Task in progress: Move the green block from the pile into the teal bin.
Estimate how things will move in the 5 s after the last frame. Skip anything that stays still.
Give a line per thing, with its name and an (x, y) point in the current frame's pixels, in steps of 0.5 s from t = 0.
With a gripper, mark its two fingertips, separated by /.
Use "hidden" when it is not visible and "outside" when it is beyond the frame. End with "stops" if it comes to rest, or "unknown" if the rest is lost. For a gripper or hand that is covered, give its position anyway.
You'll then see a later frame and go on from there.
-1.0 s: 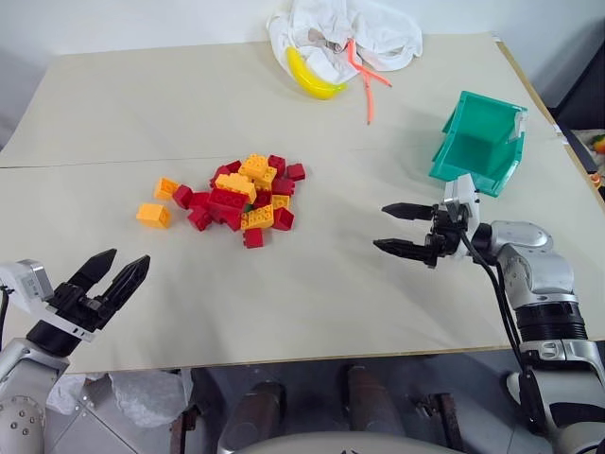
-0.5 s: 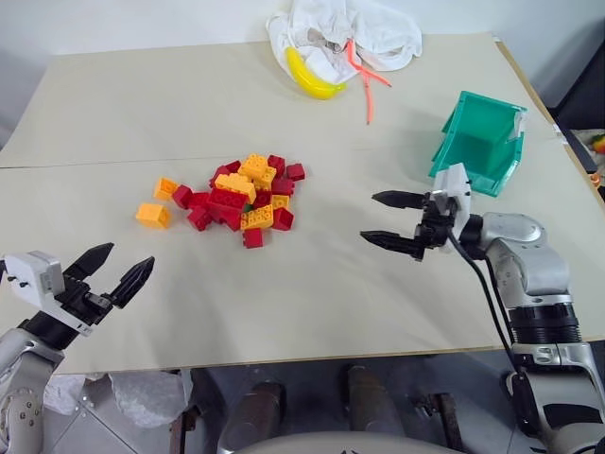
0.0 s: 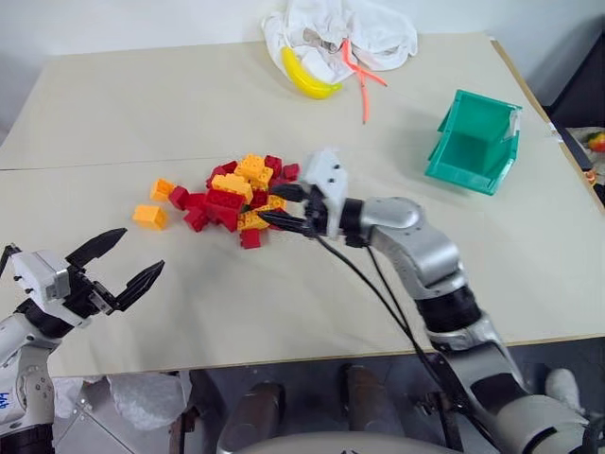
green block: (243, 205) hidden (233, 188) (230, 188) (225, 187) (237, 183) (241, 182) (245, 181) (246, 181) hidden (249, 177)
long yellow block: (233, 187) (222, 178) (217, 166) (209, 166) (202, 167) (216, 163) (221, 162) (224, 161) (229, 162) (249, 167) (302, 175)
long red block: (224, 202) (216, 195) (212, 186) (205, 185) (198, 187) (211, 183) (215, 182) (219, 181) (222, 182) (236, 187) (256, 211)
long yellow block: (253, 219) (246, 219) (242, 219) (236, 221) (230, 223) (242, 219) (245, 218) (248, 217) (249, 216) (251, 216) (254, 230)
small red block: (250, 238) (243, 239) (239, 238) (233, 240) (228, 242) (238, 238) (242, 237) (245, 236) (246, 235) (248, 235) (246, 247)
small red block: (279, 220) hidden (267, 219) (261, 219) (256, 220) (267, 218) (271, 218) (274, 217) (275, 216) (277, 216) (285, 217)
small yellow block: (277, 202) hidden hidden (260, 203) (255, 204) (267, 201) (271, 200) (274, 199) (275, 198) (277, 198) (283, 201)
yellow block: (250, 167) (242, 162) (239, 156) (232, 155) (226, 156) (239, 154) (244, 152) (248, 150) (249, 150) (253, 148) (254, 149)
left gripper: (127, 228)/(164, 261) (115, 219)/(157, 251) (104, 211)/(149, 241) (104, 206)/(151, 233) (104, 202)/(151, 227) (124, 197)/(170, 215) (153, 173)/(194, 194) (163, 155)/(194, 172) (193, 162)/(197, 166) (233, 162)/(234, 167) (277, 192)/(280, 196)
right gripper: (268, 190)/(256, 214) (237, 187)/(233, 199) (232, 179)/(230, 188) (233, 178)/(232, 190) (233, 177)/(233, 192) (267, 191)/(262, 227) (343, 189)/(333, 226) (370, 189)/(355, 224) (375, 184)/(356, 220) (374, 190)/(354, 225) (375, 189)/(354, 223)

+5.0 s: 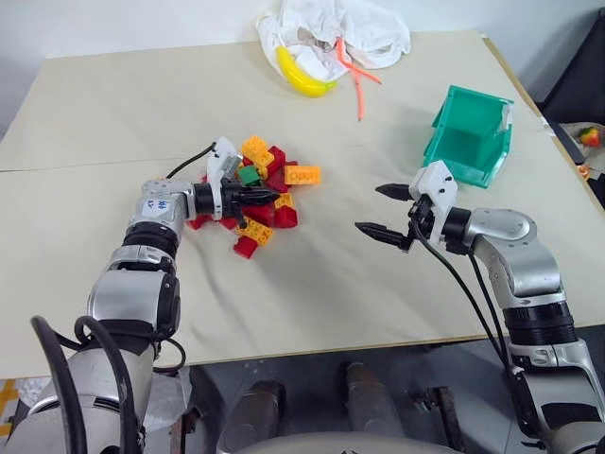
green block: (249, 177) (251, 177) (250, 179) (249, 182) (246, 187) (241, 192) (304, 162) (326, 191) (347, 219) (382, 187) (426, 146)
left gripper: (277, 192)/(280, 196) (233, 167)/(239, 171) (243, 163)/(264, 171) (265, 164)/(285, 170) (244, 176)/(272, 186) (245, 184)/(261, 193) (304, 152)/(320, 172) (305, 162)/(319, 193) (306, 171)/(318, 215) (304, 171)/(315, 217) (313, 159)/(328, 204)
right gripper: (375, 189)/(354, 223) (376, 179)/(356, 214) (378, 178)/(359, 213) (382, 178)/(364, 214) (383, 181)/(365, 216) (383, 178)/(365, 214) (407, 178)/(388, 215) (410, 188)/(389, 226) (413, 199)/(391, 237) (406, 170)/(389, 200) (435, 133)/(423, 154)

